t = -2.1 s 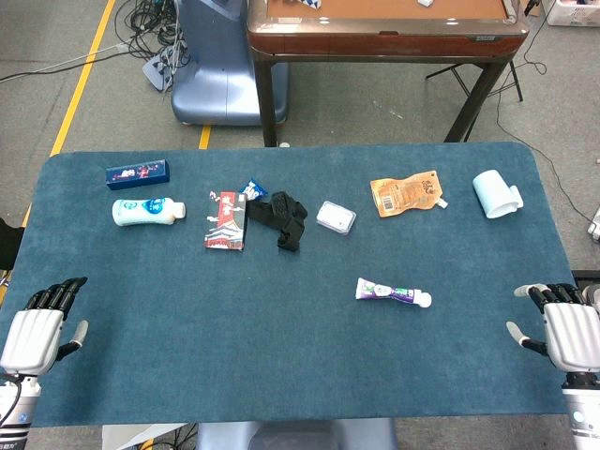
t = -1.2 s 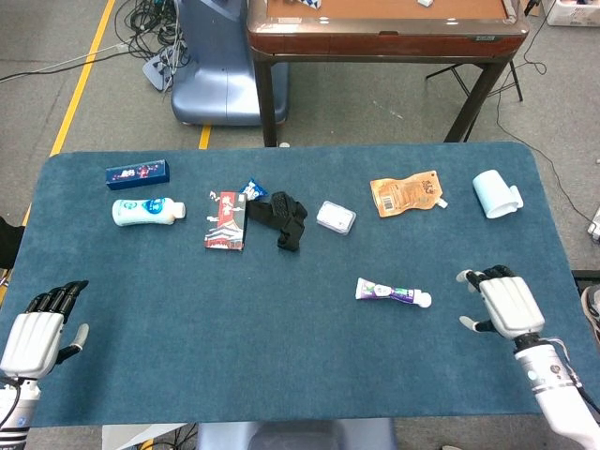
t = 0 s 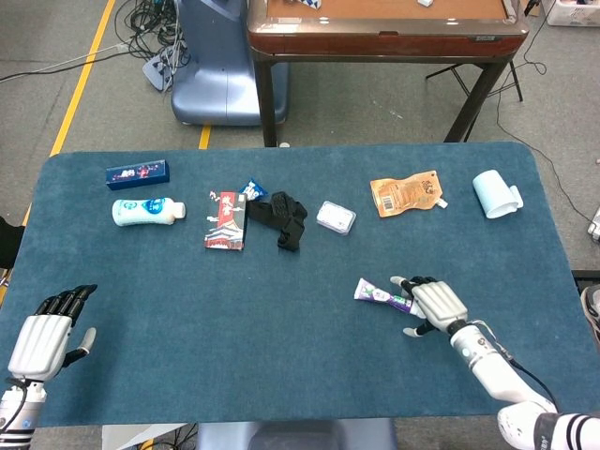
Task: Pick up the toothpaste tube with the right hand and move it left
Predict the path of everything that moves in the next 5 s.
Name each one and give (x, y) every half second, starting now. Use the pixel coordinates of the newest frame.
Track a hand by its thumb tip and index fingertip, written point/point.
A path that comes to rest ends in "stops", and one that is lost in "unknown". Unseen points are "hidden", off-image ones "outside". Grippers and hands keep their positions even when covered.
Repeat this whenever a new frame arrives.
purple and white toothpaste tube: (390, 300) (391, 309) (391, 310) (389, 311) (375, 326) (377, 325) (375, 325) (363, 336) (362, 330) (376, 316) (390, 311)
left robot hand: (93, 329)/(97, 286) (92, 329)/(97, 286) (90, 333)/(93, 290) (88, 336)/(91, 292) (88, 336)/(91, 292) (92, 335)/(96, 291) (92, 336)/(96, 292) (91, 338)/(94, 294) (84, 340)/(87, 296) (88, 339)/(91, 295) (90, 340)/(93, 295)
right robot hand: (405, 331)/(392, 279) (420, 336)/(404, 279) (426, 307)/(397, 258) (406, 325)/(369, 273) (391, 333)/(348, 287) (407, 324)/(367, 284) (392, 334)/(353, 295) (370, 335)/(332, 304) (369, 333)/(342, 307) (386, 318)/(371, 298) (399, 315)/(383, 293)

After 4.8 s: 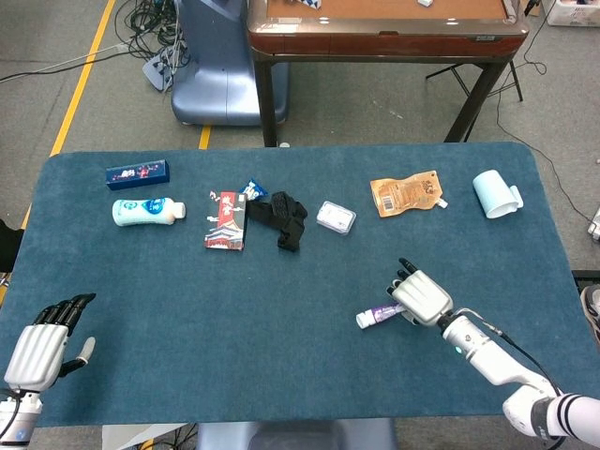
purple and white toothpaste tube: (392, 309) (388, 313) (389, 310) (391, 307) (372, 299) (324, 301) (277, 301) (235, 300) (210, 303) (202, 305) (202, 305)
left robot hand: (92, 338)/(96, 294) (86, 341)/(89, 296) (87, 341)/(89, 297) (92, 335)/(96, 291) (108, 315)/(116, 270) (137, 280)/(141, 234) (152, 251)/(160, 210) (161, 244)/(175, 208) (177, 250)/(189, 210) (185, 258)/(201, 215) (194, 266)/(210, 221)
right robot hand: (402, 312)/(389, 291) (394, 320)/(375, 296) (397, 319)/(381, 298) (398, 314)/(385, 294) (380, 307)/(370, 285) (332, 310)/(325, 288) (284, 311)/(280, 287) (242, 311)/(239, 286) (217, 314)/(214, 289) (208, 315)/(206, 290) (205, 314)/(205, 290)

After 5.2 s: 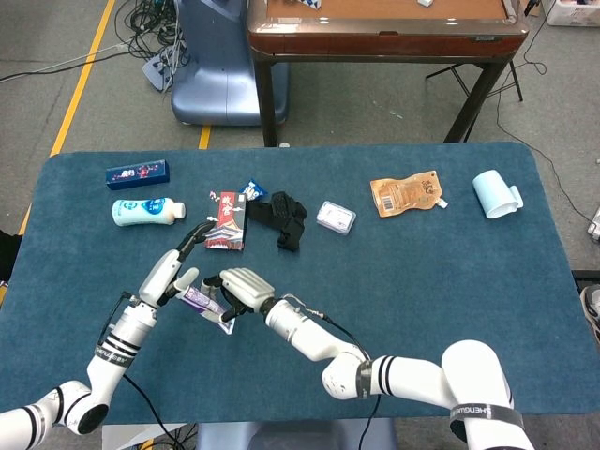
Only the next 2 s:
purple and white toothpaste tube: (202, 305) (214, 306) (252, 307) stops
left robot hand: (197, 270)/(214, 223) (197, 272)/(213, 222) (179, 276)/(189, 225) (164, 281)/(165, 228) (141, 291)/(127, 226)
right robot hand: (203, 313)/(204, 290) (216, 315)/(216, 292) (262, 312)/(249, 284) (308, 297)/(284, 247) (398, 272)/(393, 232)

